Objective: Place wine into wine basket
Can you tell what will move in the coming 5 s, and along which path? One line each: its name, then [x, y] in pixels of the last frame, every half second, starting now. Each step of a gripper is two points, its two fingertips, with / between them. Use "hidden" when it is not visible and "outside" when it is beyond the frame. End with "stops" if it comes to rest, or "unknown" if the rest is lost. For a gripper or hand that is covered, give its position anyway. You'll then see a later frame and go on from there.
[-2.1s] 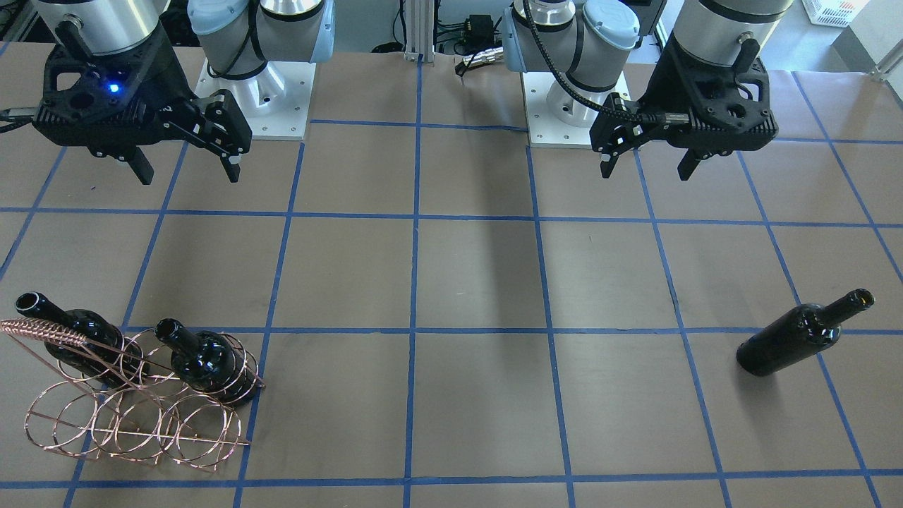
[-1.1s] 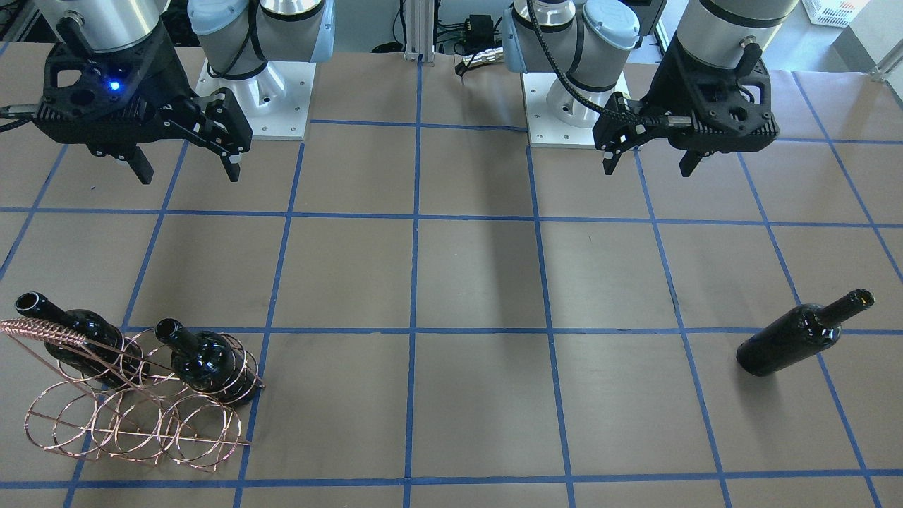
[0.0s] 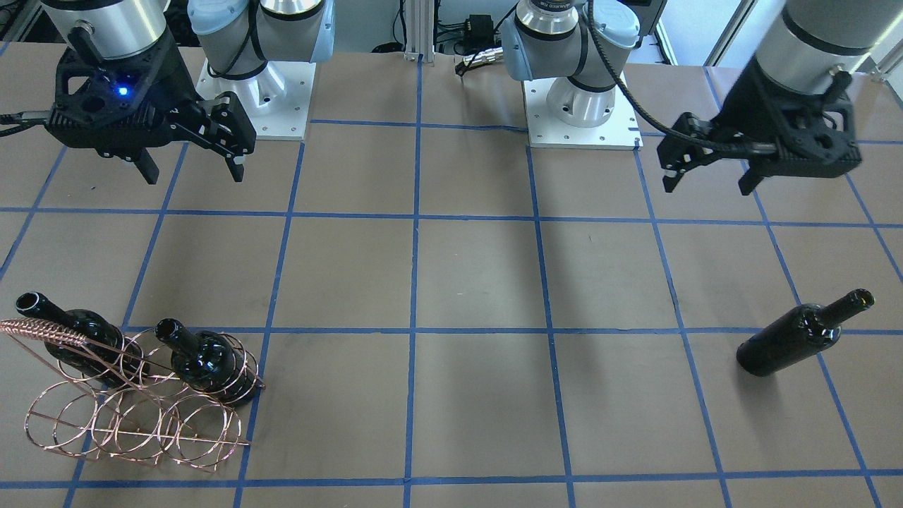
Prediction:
robot's left gripper: [736, 189]/[667, 186] [826, 213]/[756, 213] [900, 236]/[828, 234] outside/[840, 279] [902, 305]/[836, 301] outside/[838, 304] [886, 315]/[825, 312] [880, 317]/[823, 314] [872, 316]/[819, 313] [850, 313]/[820, 311] [848, 307]/[828, 306]

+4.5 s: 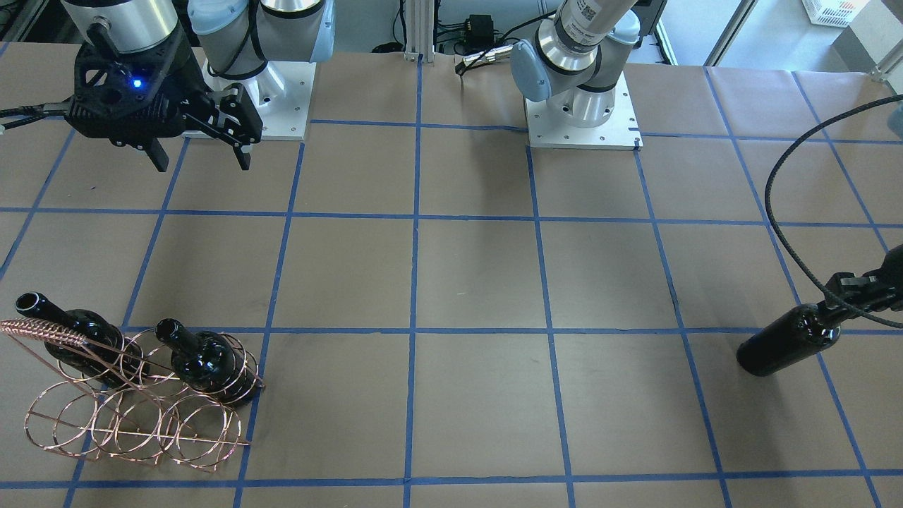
dark wine bottle: [797, 336] [788, 335] [778, 335] [756, 330] [671, 306] [587, 283] [539, 262] [512, 243] [485, 224] [479, 219] [479, 217]
robot's left gripper: [849, 313]/[821, 311] [849, 306]/[828, 305] [854, 298]/[833, 299] [804, 299]/[782, 301] [719, 275]/[696, 278] [618, 246]/[596, 247] [541, 216]/[520, 216] [508, 195]/[487, 194] [500, 187]/[481, 186] stops

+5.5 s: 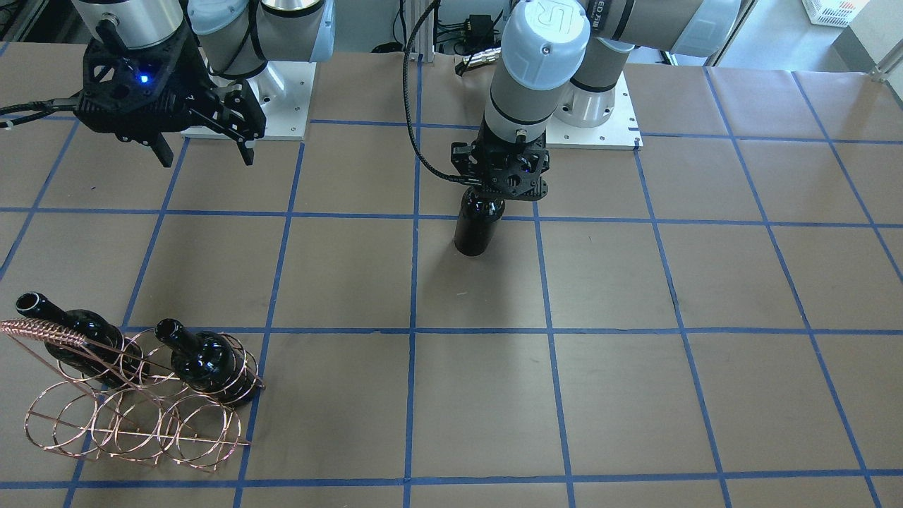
robot's left gripper: [498, 187]/[479, 186] [512, 186]/[468, 183] [531, 168]/[471, 165] [591, 172]/[524, 169] [683, 198]/[617, 196] [712, 205]/[648, 205] [742, 194]/[676, 199] [760, 186]/[693, 193] stops
robot's right gripper: [247, 162]/[171, 163] [247, 161]/[171, 162] [247, 161]/[171, 161] [250, 162]/[175, 162] [297, 162]/[224, 161] [399, 168]/[330, 165] [483, 179]/[420, 175] [499, 180]/[441, 177] [503, 178]/[448, 177] [503, 179]/[453, 178] [488, 183]/[469, 183]

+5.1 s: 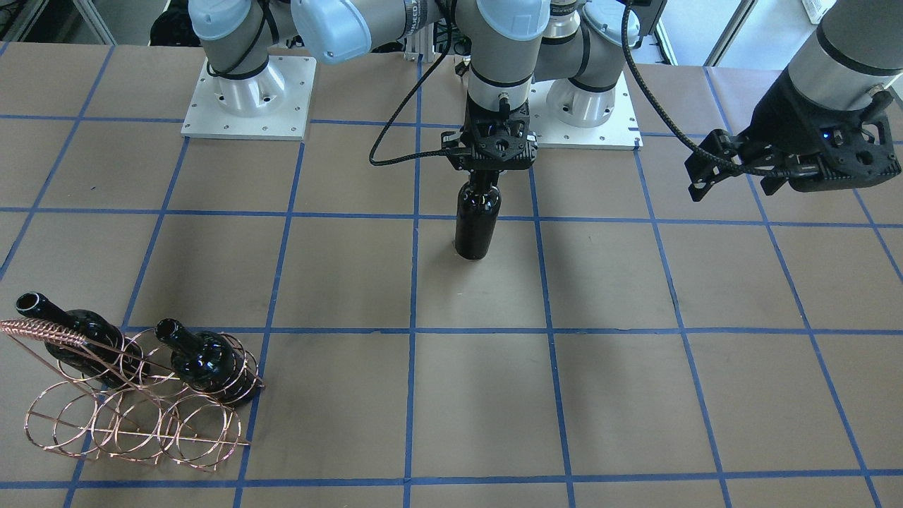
dark wine bottle: [477, 213] [447, 218] [397, 228] [302, 248] [207, 269] [130, 288] [124, 304] [118, 319] [114, 334] [128, 341] [137, 344]
robot's right gripper: [489, 183]/[470, 183] [481, 187]/[461, 187] [401, 188]/[378, 188] [257, 200]/[232, 198] [159, 218]/[130, 218] [104, 251]/[71, 252] [76, 275]/[42, 276] [68, 285]/[35, 287] [79, 297]/[47, 300] [93, 310]/[63, 313] [108, 319]/[79, 323]

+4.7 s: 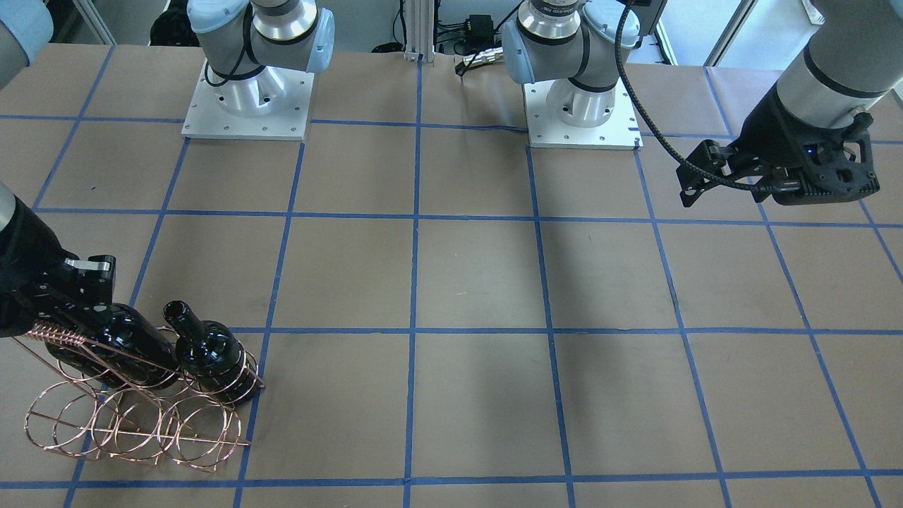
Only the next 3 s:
robot's left gripper: [751, 197]/[686, 201] [744, 193]/[679, 197] [721, 177]/[655, 182] [703, 164]/[634, 166] [702, 166]/[634, 168] stops
robot's right gripper: [97, 314]/[67, 317] [111, 320]/[82, 324] [118, 311]/[63, 317] [142, 237]/[55, 246] [223, 119]/[144, 123] [259, 108]/[182, 112] [261, 126]/[178, 123]

